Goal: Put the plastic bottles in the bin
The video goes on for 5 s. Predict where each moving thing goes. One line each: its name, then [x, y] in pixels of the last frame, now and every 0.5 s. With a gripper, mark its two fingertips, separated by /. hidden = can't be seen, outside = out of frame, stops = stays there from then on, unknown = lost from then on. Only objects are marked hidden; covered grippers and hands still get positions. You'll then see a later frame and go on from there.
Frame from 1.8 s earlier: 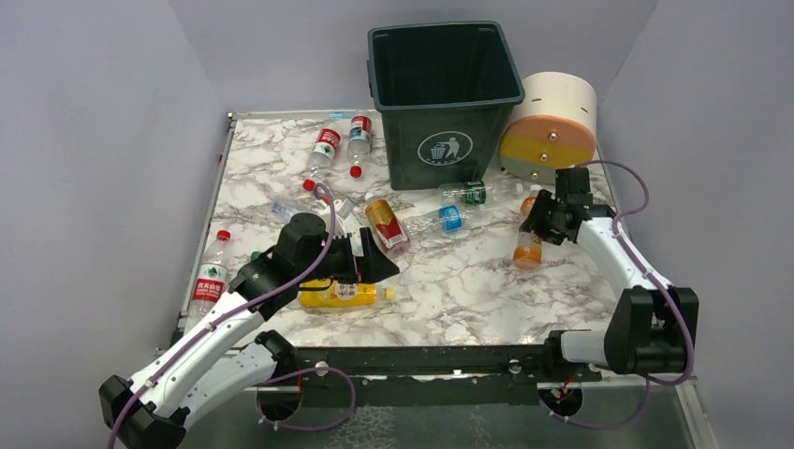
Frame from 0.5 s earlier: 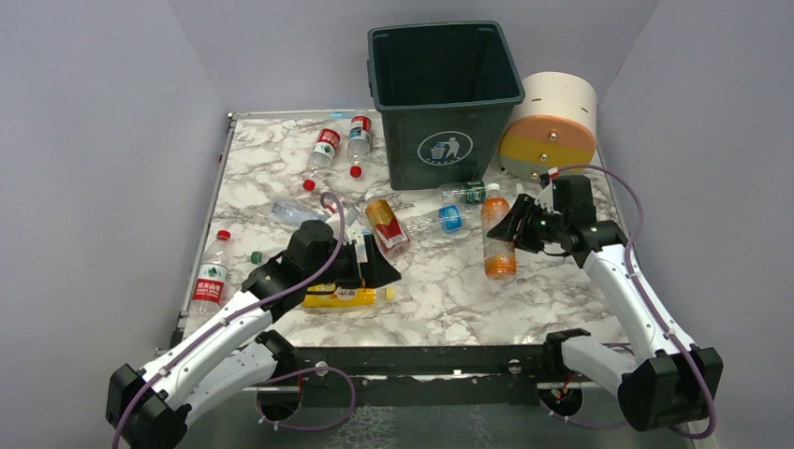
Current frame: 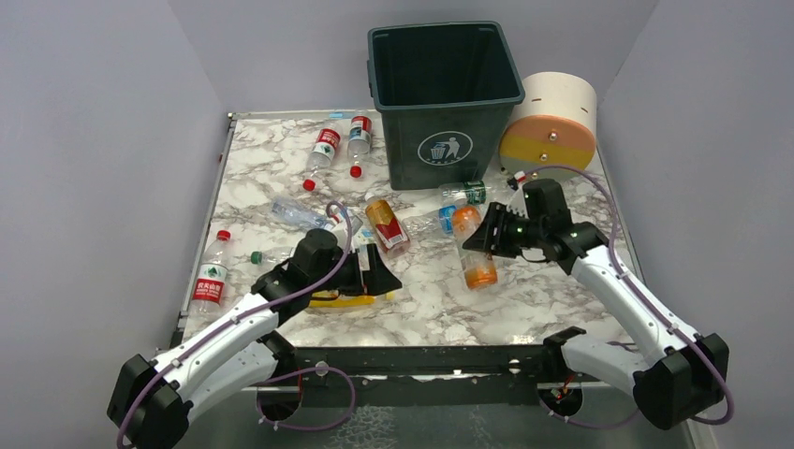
orange drink bottle: [473, 244] [448, 257] [442, 240] [446, 207] [429, 133] [431, 57] [431, 65] [422, 110] [429, 112] [435, 114] [435, 114]
robot's left gripper: [376, 284]/[401, 284] [382, 285]/[406, 284] [393, 267]/[417, 266] [403, 250]/[428, 250] [386, 253]/[410, 256] [370, 264]/[397, 265] [371, 262]/[399, 263] [373, 260]/[400, 262] [369, 252]/[400, 255] [313, 190]/[348, 186] [293, 160]/[326, 158]
robot's right gripper: [465, 246]/[478, 249] [440, 259]/[454, 260] [429, 241]/[442, 241] [439, 223]/[452, 220] [418, 139]/[433, 138] [432, 51]/[445, 58] [439, 32]/[458, 44] [453, 58]/[476, 68] [472, 122]/[497, 127] [468, 152]/[491, 157] [470, 169]/[492, 172]

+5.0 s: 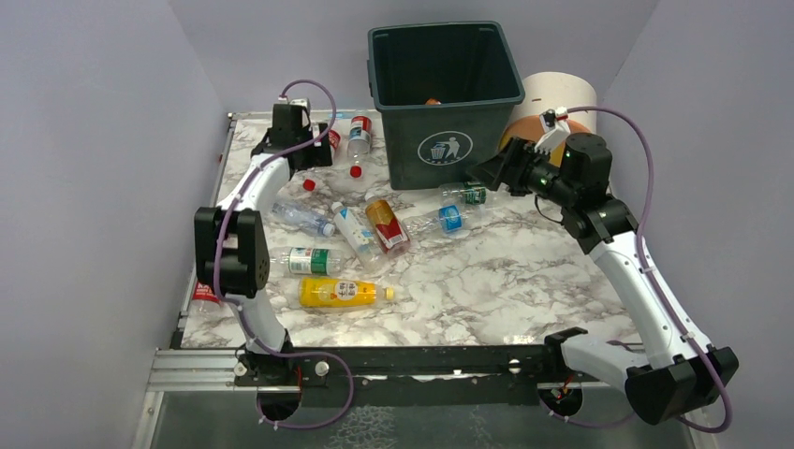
clear bottle with red label: [324, 153] [324, 153] [318, 151] [316, 146] [308, 114] [300, 46] [331, 13] [391, 9] [420, 56] hidden hidden
robot's left gripper: [293, 161]/[326, 158] [296, 153]/[326, 154] [298, 162]/[327, 163] [304, 163]/[324, 163] [295, 135]/[316, 133] [280, 60]/[306, 56] [314, 20]/[334, 14] [380, 15]/[395, 12] [394, 31]/[415, 28] [383, 40]/[405, 37] [338, 153]/[365, 159]
robot's right gripper: [470, 169]/[492, 172] [471, 178]/[493, 180] [468, 188]/[490, 191] [469, 189]/[490, 192] [470, 190]/[491, 193] [470, 192]/[490, 194] [470, 192]/[490, 195] [472, 195]/[493, 197] [473, 196]/[493, 199] [474, 198]/[494, 201] [471, 211]/[491, 213]

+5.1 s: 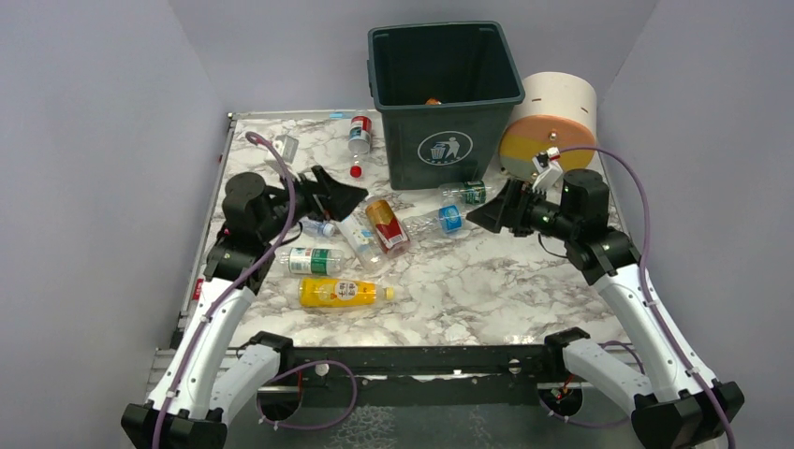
clear bottle with red and blue label: [359, 141] [359, 141] [359, 141] [359, 141] [359, 141] [359, 141] [359, 141] [359, 141] [361, 141] [351, 141] [338, 141]
robot's left gripper: [339, 185]/[365, 188] [337, 229]/[363, 228] [341, 234]/[367, 231] [344, 252]/[368, 249] [346, 252]/[369, 248] [348, 185]/[375, 176] [336, 159]/[365, 152] [337, 141]/[365, 137] [345, 141]/[372, 139] [351, 144]/[369, 142] [333, 158]/[351, 154]
robot's right gripper: [469, 214]/[491, 217] [460, 218]/[482, 223] [451, 211]/[472, 216] [456, 221]/[476, 225] [461, 229]/[483, 233] [463, 241]/[485, 245] [461, 243]/[482, 247] [457, 242]/[478, 248] stops

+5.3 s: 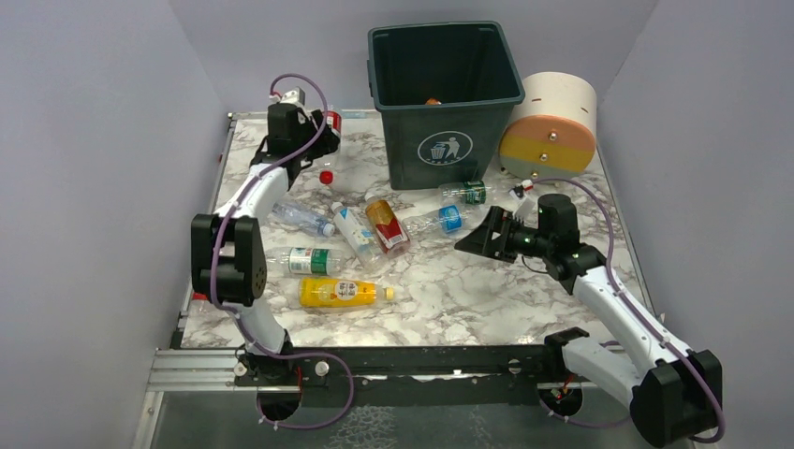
clear bottle with red and blue label: [330, 141] [321, 79] [336, 37] [397, 27] [414, 71] [418, 108] [397, 112] stops
robot's left gripper: [318, 145]/[337, 139] [300, 90]/[321, 84] [321, 35]/[336, 30] [383, 23]/[394, 18] [399, 27]/[411, 23] [393, 34]/[412, 28] [358, 94]/[382, 93] [354, 218]/[378, 217] [351, 242]/[375, 241] stops
robot's right gripper: [457, 244]/[476, 250] [458, 247]/[477, 253] [459, 248]/[477, 254] [460, 247]/[477, 254] [459, 247]/[476, 254] [459, 248]/[476, 255] [459, 248]/[477, 255] [458, 253]/[476, 260] [452, 251]/[473, 264] [449, 220]/[470, 239] [443, 208]/[464, 232]

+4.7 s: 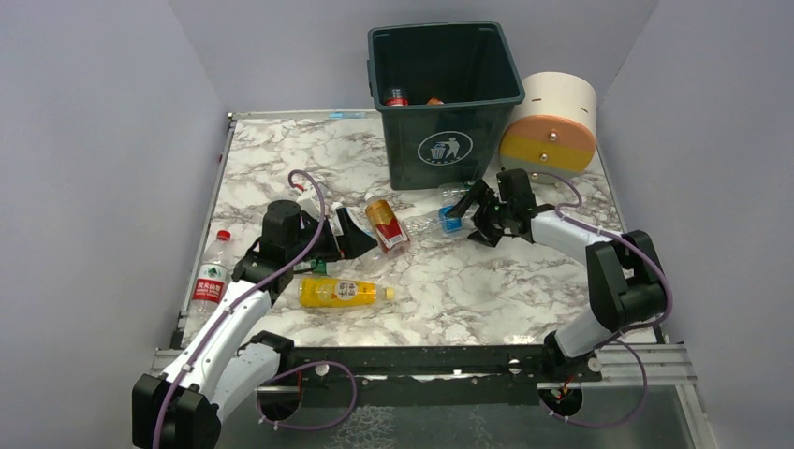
clear bottle with blue label: [440, 222] [442, 223] [449, 231] [468, 197] [483, 158] [481, 95] [475, 53] [461, 64] [450, 108] [444, 104] [444, 104]
robot's right gripper: [447, 214]/[468, 236] [441, 209]/[463, 233] [448, 218]/[464, 234] [465, 208]/[480, 220] [481, 142]/[498, 154] [479, 81]/[496, 94] [472, 33]/[493, 46] [462, 24]/[489, 39] [460, 43]/[488, 57] [486, 100]/[517, 112] [476, 171]/[507, 182]

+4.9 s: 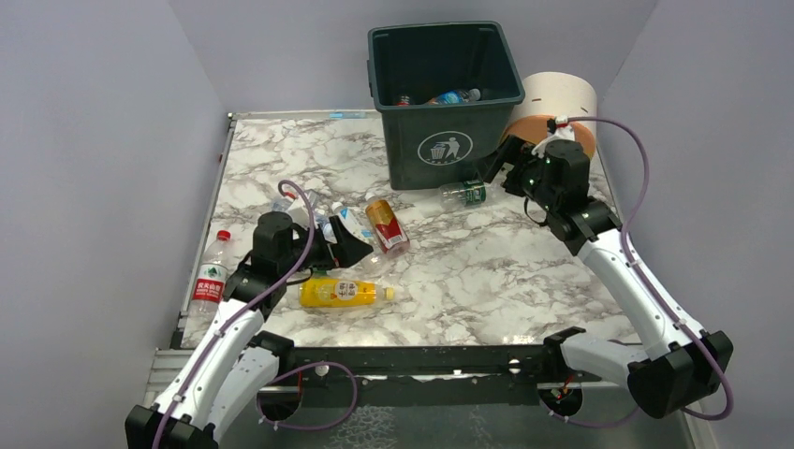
clear bottle with green label: [478, 192] [478, 192] [478, 192] [478, 192] [479, 195] [481, 198] [483, 202] [492, 201] [505, 167] [517, 107] [508, 54]
robot's left gripper: [347, 249]/[372, 247] [358, 240]/[383, 238] [370, 234]/[393, 233] [370, 234]/[393, 232] [370, 234]/[393, 232] [369, 233]/[392, 233] [368, 239]/[391, 237] [366, 240]/[390, 239] stops
robot's right gripper: [477, 161]/[508, 172] [472, 186]/[502, 200] [474, 194]/[495, 217] [470, 194]/[483, 222] [473, 187]/[481, 216] [473, 182]/[480, 209] [475, 193]/[481, 210] [480, 209]/[489, 223] [490, 196]/[503, 204] [499, 114]/[515, 118] [491, 61]/[506, 68]

